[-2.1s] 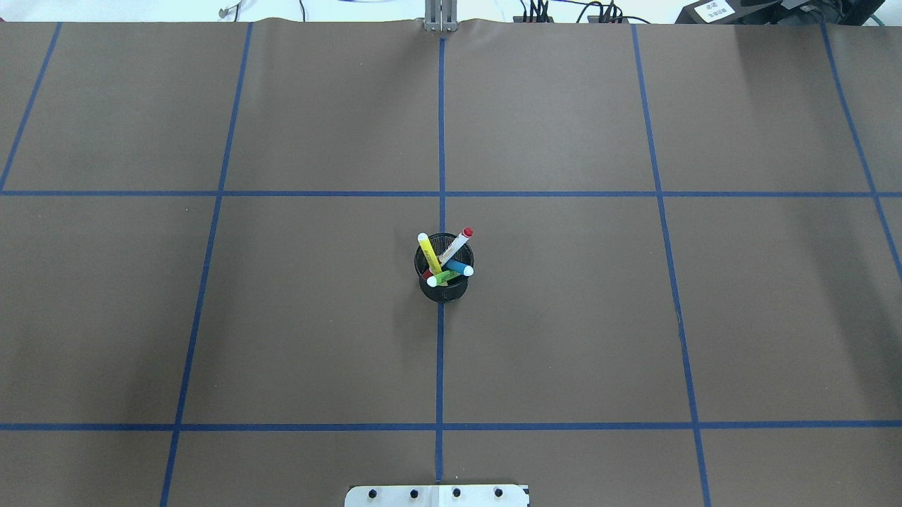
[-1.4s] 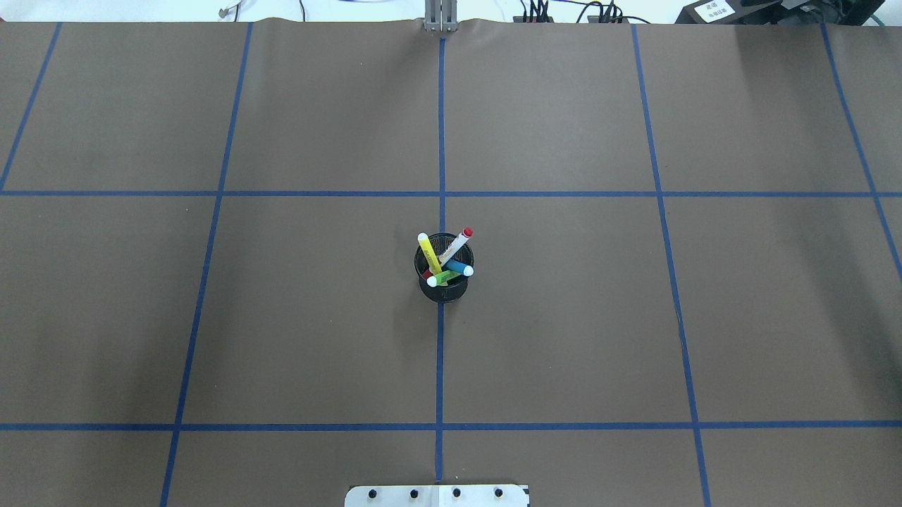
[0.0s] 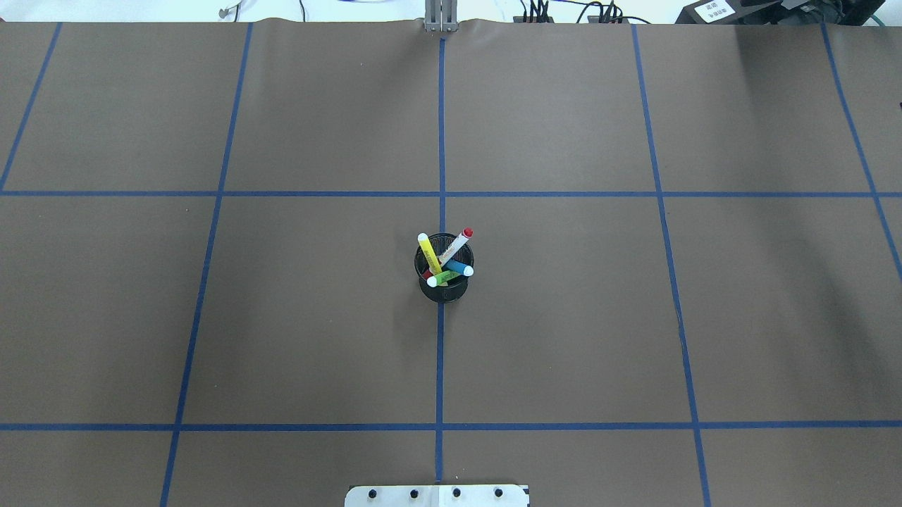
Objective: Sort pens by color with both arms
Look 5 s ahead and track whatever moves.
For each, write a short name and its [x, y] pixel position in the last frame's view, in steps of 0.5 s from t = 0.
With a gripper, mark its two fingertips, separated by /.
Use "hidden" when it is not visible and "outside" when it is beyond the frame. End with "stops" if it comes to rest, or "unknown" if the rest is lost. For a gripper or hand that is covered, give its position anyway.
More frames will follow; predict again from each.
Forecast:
robot's left gripper: outside outside [12, 63]/[64, 68] [62, 87]/[115, 89] [68, 90]/[120, 93] stops
robot's right gripper: outside [785, 92]/[838, 86] [665, 114]/[722, 123] [590, 169]/[651, 181] [526, 212]/[589, 214] [474, 225]/[531, 222] [460, 240]/[508, 235] [451, 256]/[482, 251] [449, 261]/[479, 257] [457, 268]/[481, 264] [456, 275]/[479, 271]

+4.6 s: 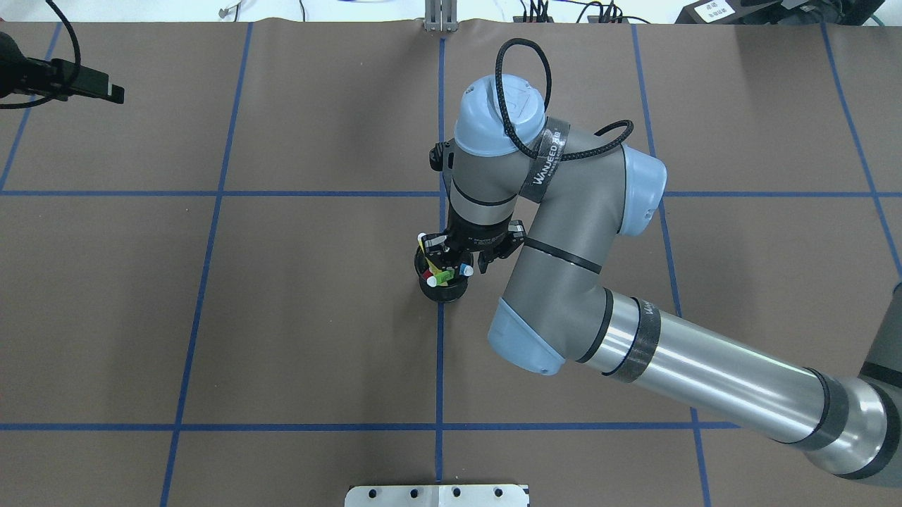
robot's right gripper: [456, 271]/[480, 267] [457, 275]/[479, 271] [460, 275]/[477, 271] [457, 273]/[468, 271] [457, 270]/[469, 267] [481, 236]/[494, 234] [510, 178]/[522, 178] [513, 134]/[524, 135] [514, 130]/[524, 131] [498, 156]/[508, 157] [482, 139]/[521, 144]

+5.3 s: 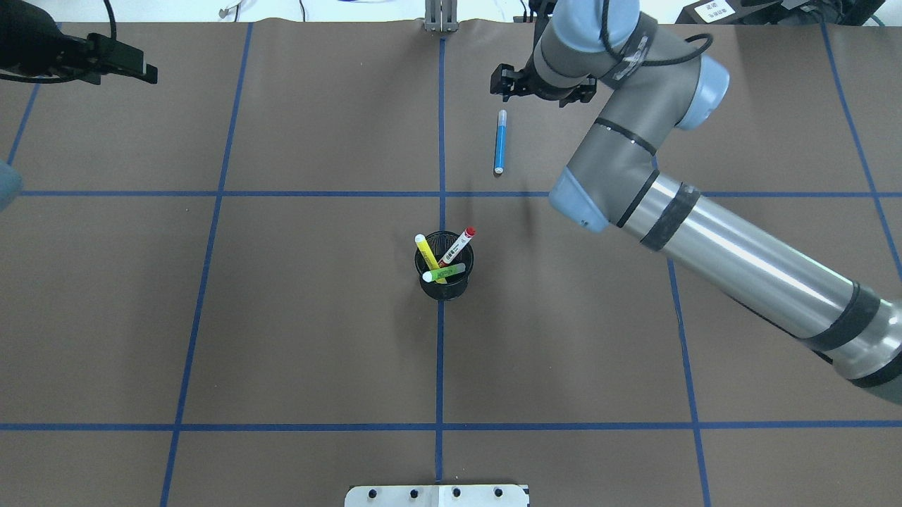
robot's left gripper: [102, 76]/[156, 76] [187, 75]/[250, 75] [287, 69]/[353, 68] [380, 110]/[441, 105] [420, 192]/[477, 192] [426, 232]/[481, 234] [428, 237]/[482, 241] [429, 236]/[481, 241] [437, 237]/[481, 242] [452, 240]/[471, 242] [448, 236]/[475, 239]
robot's right gripper: [508, 95]/[560, 101] [567, 48]/[620, 52] [615, 19]/[668, 22] [656, 9]/[708, 9] [671, 17]/[722, 14] [675, 20]/[727, 17] [678, 24]/[730, 20] stops

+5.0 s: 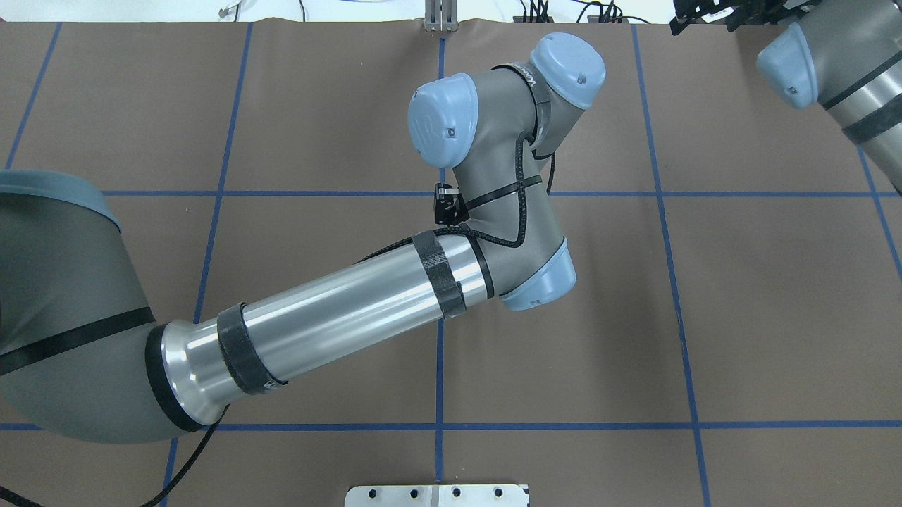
robot's left gripper: [447, 236]/[475, 239] [446, 231]/[477, 235] [448, 231]/[473, 234] [455, 233]/[468, 235] [467, 230]/[478, 232] [483, 215]/[495, 217] [477, 173]/[491, 174] [476, 122]/[489, 122] [475, 83]/[486, 83] [458, 67]/[469, 66] [454, 75]/[464, 75]

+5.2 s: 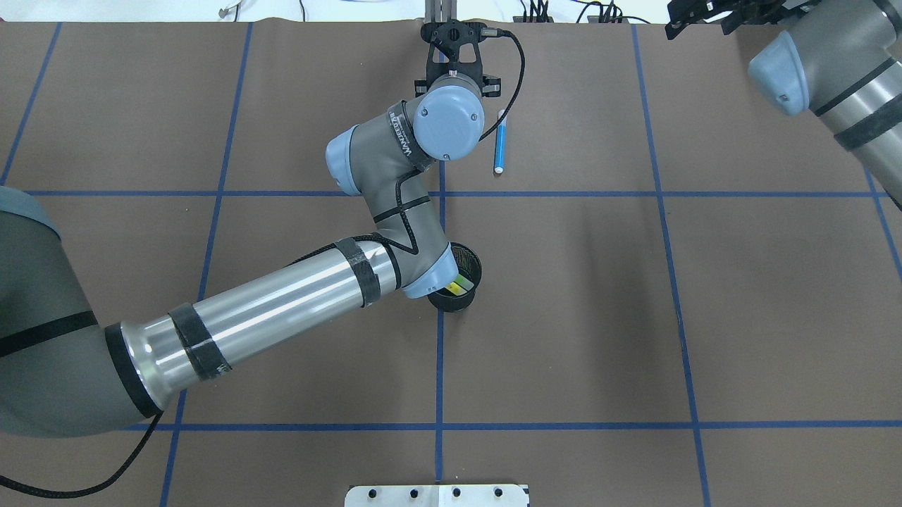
robot's left gripper: [455, 78]/[465, 78] [456, 86]/[475, 87] [451, 92]/[495, 94] [461, 92]/[515, 95] [456, 113]/[515, 117] [396, 130]/[460, 139] [298, 134]/[361, 150] [238, 123]/[300, 145] [154, 81]/[213, 109] [95, 47]/[155, 78] [85, 37]/[145, 70]
robot's right gripper: [670, 34]/[722, 29] [670, 35]/[722, 30] [671, 35]/[723, 30] [670, 34]/[722, 29] [665, 30]/[719, 26] [637, 21]/[696, 18] [562, 53]/[624, 44] [492, 110]/[557, 96] [434, 162]/[498, 162] [415, 204]/[474, 212] [409, 227]/[456, 237]

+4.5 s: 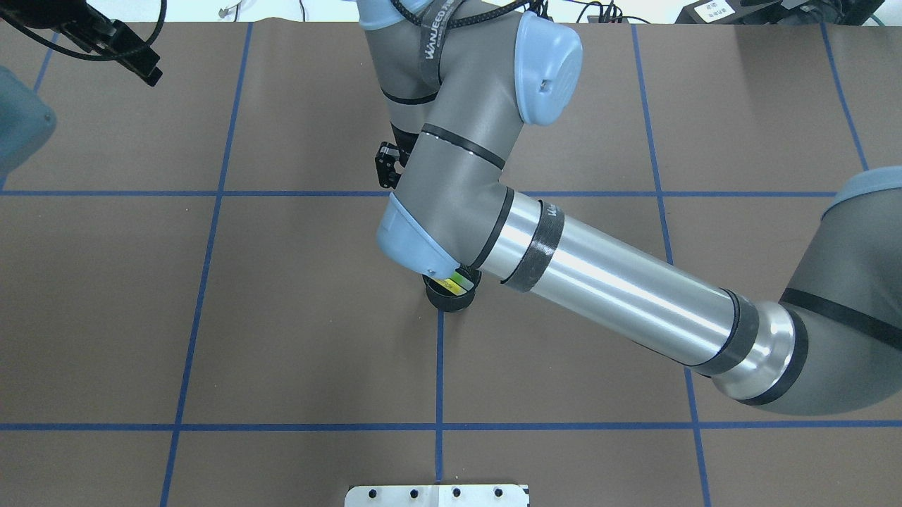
green marker pen: [447, 272] hidden hidden hidden hidden hidden hidden hidden hidden hidden [427, 111]
robot's left gripper: [96, 47]/[155, 79] [85, 37]/[145, 70] [85, 36]/[145, 69] [83, 35]/[143, 68] [80, 37]/[141, 71] [80, 37]/[141, 72] [80, 37]/[141, 71] [81, 37]/[142, 71] [82, 40]/[143, 73] [86, 51]/[145, 83] [86, 56]/[145, 86]
robot's right gripper: [416, 203]/[475, 211] [409, 226]/[456, 236] [414, 246]/[440, 253] [417, 252]/[438, 258] [420, 253]/[437, 257] [424, 253]/[435, 256] [428, 247]/[438, 250] [434, 246]/[443, 248] [431, 217]/[442, 219] [424, 161]/[436, 163] [400, 102]/[412, 103]

